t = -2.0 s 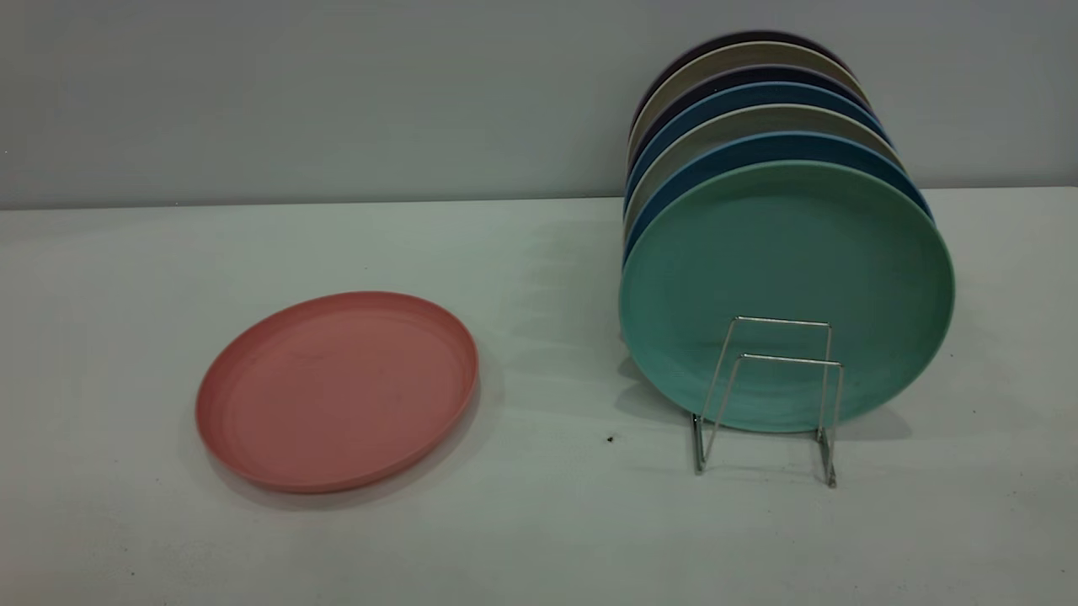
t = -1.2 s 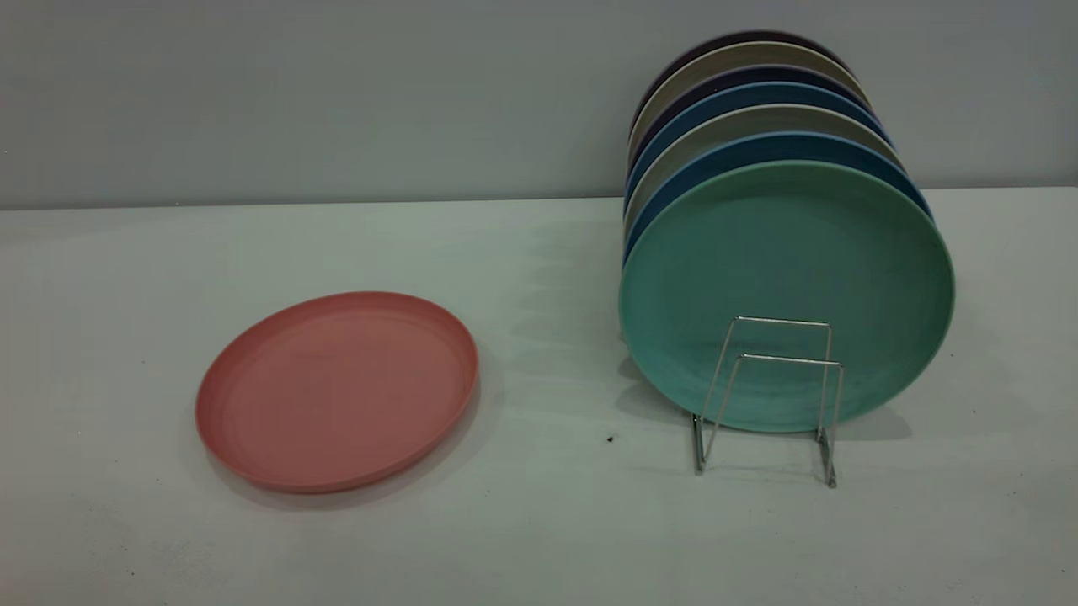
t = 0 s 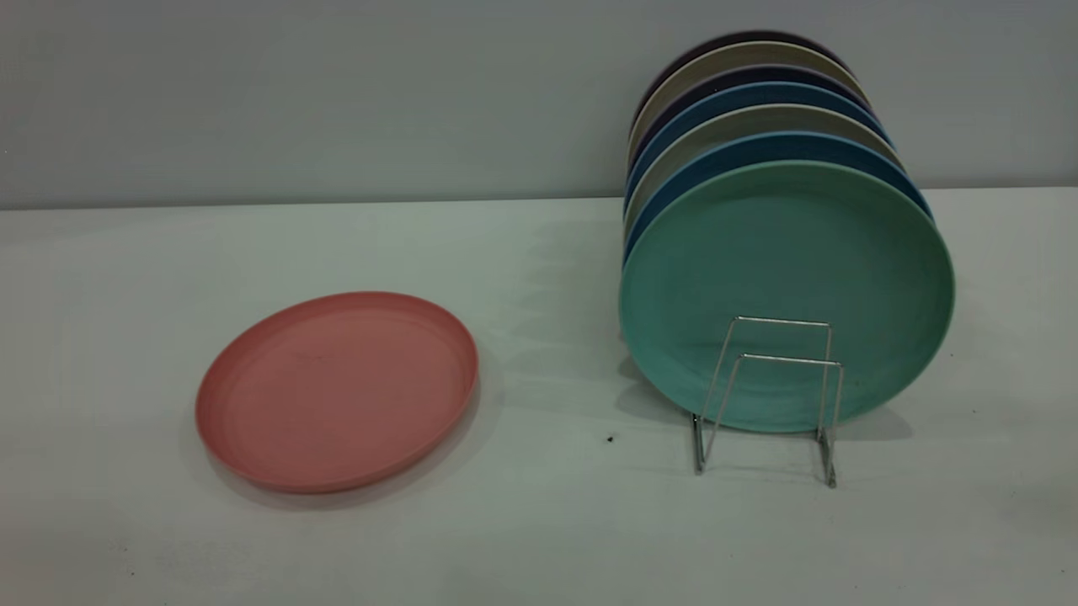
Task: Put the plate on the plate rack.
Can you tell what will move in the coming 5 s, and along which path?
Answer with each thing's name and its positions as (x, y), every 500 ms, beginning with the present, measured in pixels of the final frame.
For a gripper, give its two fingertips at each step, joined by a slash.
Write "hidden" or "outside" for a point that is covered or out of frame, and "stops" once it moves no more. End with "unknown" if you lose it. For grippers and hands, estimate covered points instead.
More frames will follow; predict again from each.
pink plate: (337, 391) (337, 391) (337, 391) (337, 391) (337, 391) (337, 391) (337, 391) (337, 391) (338, 391) (348, 393) (359, 332)
robot's left gripper: outside outside (11, 200)/(50, 178) (90, 320)/(121, 298) (146, 341)/(177, 324) (173, 384)/(204, 366) (192, 390)/(223, 372) (195, 394)/(227, 378) (220, 405)/(250, 387) (235, 401)/(237, 400) (242, 322)/(243, 321)

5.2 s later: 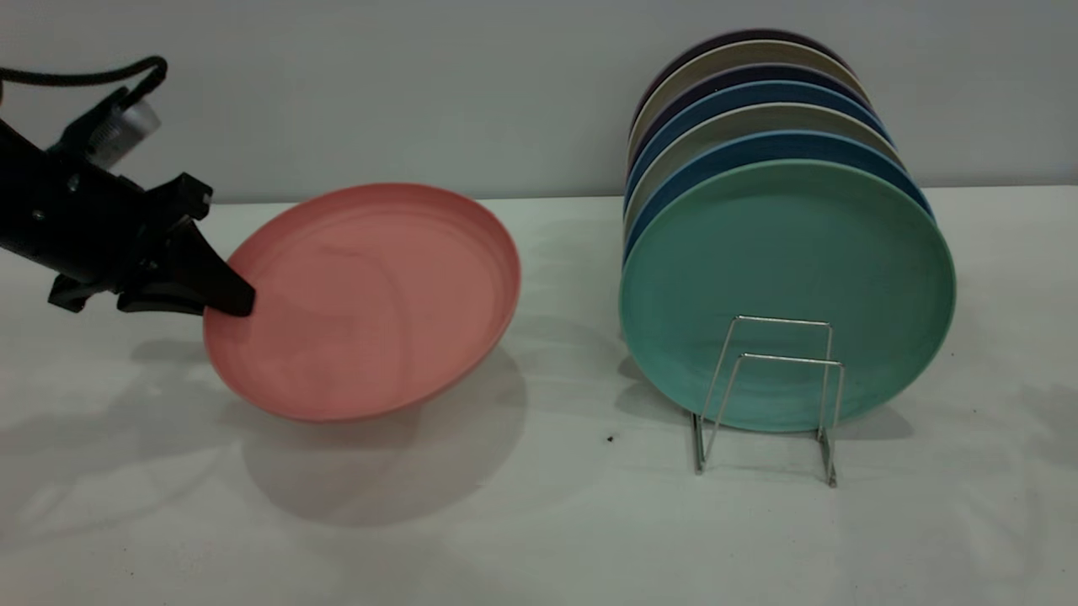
pink plate: (362, 301) (416, 271) (597, 339) (650, 356) (718, 369) (751, 374) (754, 370) (771, 321) (797, 232) (826, 182) (851, 170)
robot's left gripper: (245, 303)/(246, 302) (277, 276)/(279, 275) (442, 324)/(443, 323) (485, 330)/(486, 330) (548, 334)/(550, 333) (566, 334)/(568, 333) (567, 332)/(576, 329) (512, 289)/(554, 256) (407, 198)/(439, 154) stops
robot's right gripper: outside outside (919, 308)/(940, 328) (875, 304)/(912, 336) (871, 299)/(908, 332) (815, 366)/(840, 380) (838, 381)/(851, 385) (843, 310)/(856, 307) (860, 218)/(869, 207) (906, 137)/(913, 121) (918, 124)/(923, 105)

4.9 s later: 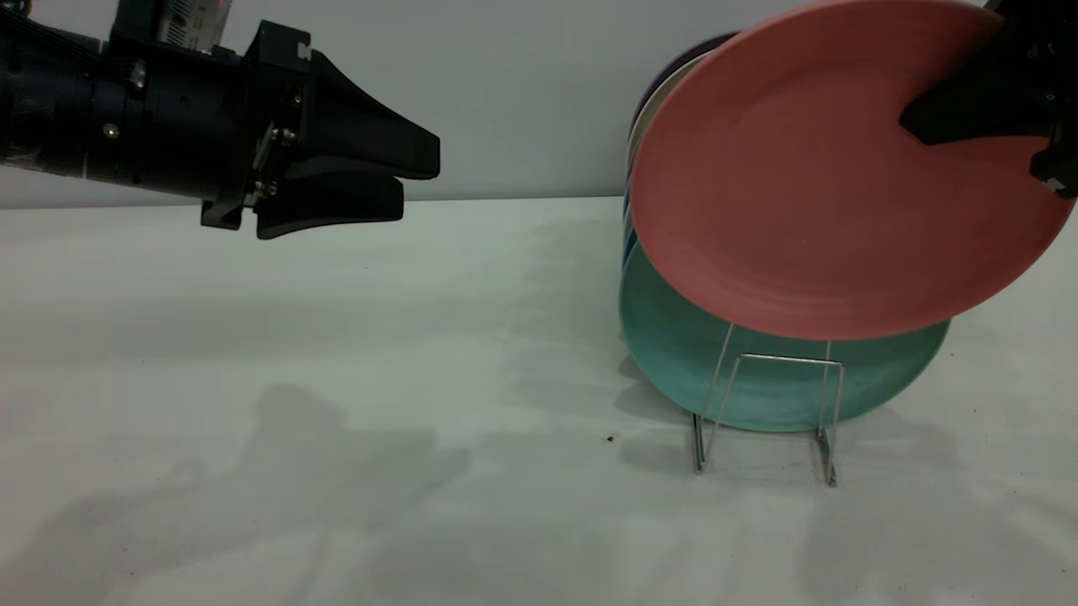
pink plate: (852, 168) (842, 179) (829, 196) (815, 234) (808, 277) (807, 293) (790, 330) (790, 337) (793, 336) stops
robot's left gripper: (402, 199)/(435, 157) (402, 198)/(435, 156) (402, 197)/(435, 155) (402, 197)/(435, 155) (402, 196)/(435, 156) (402, 196)/(435, 156) (402, 196)/(435, 156) (402, 197)/(435, 156) (402, 197)/(435, 156) (406, 194)/(437, 152) (306, 77)/(338, 35)
robot's right gripper: (919, 126)/(924, 107) (905, 139)/(909, 120) (895, 165)/(899, 148) (868, 196)/(872, 179) (857, 248)/(860, 232) (856, 253)/(859, 237) (852, 260)/(858, 233) (852, 266)/(860, 226) (857, 221)/(870, 176) (878, 153)/(893, 104) outside

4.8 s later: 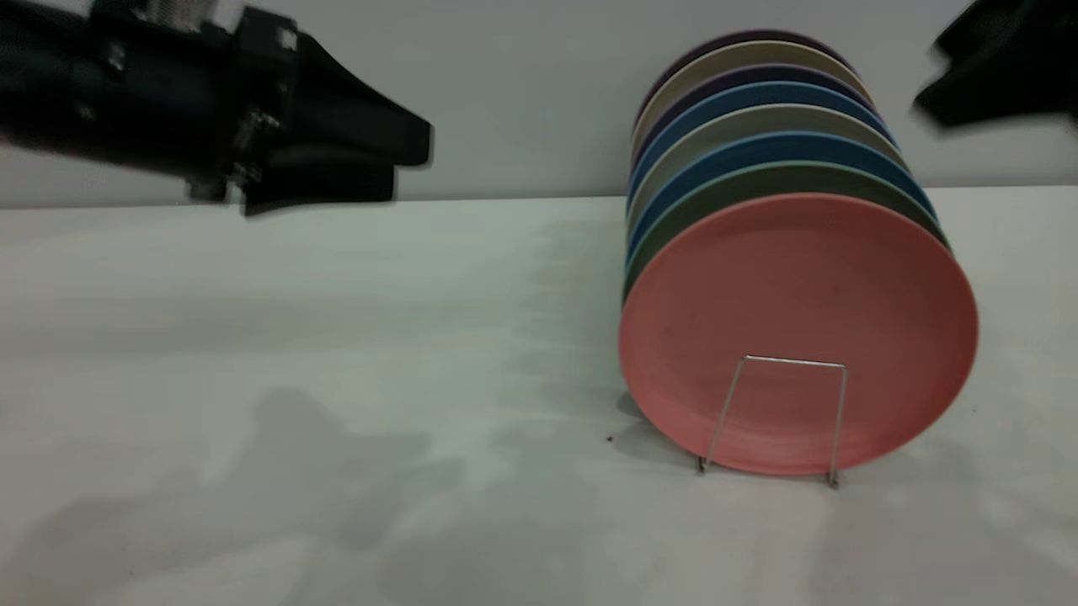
robot's left gripper: (391, 179)/(424, 142) outside outside outside outside outside outside outside outside outside outside
robot's right gripper: (934, 108)/(952, 57) outside outside outside outside outside outside outside outside outside outside

